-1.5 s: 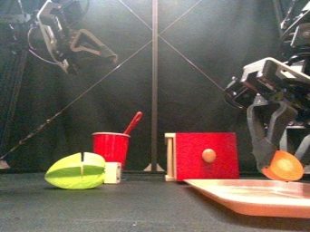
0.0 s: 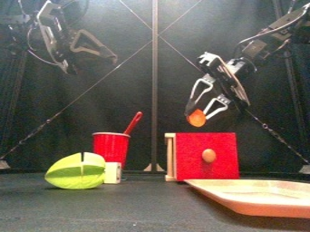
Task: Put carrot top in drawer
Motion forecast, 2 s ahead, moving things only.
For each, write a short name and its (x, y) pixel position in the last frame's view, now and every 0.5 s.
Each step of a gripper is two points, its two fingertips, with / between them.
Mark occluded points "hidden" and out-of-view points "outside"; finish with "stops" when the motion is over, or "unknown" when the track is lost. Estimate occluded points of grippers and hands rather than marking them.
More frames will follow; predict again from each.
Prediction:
orange carrot top: (196, 118) (193, 123) (190, 128) hidden hidden
right gripper: (187, 118)/(201, 122) (184, 122)/(198, 126) (180, 127)/(194, 131) (179, 125)/(191, 135) (175, 122)/(188, 132)

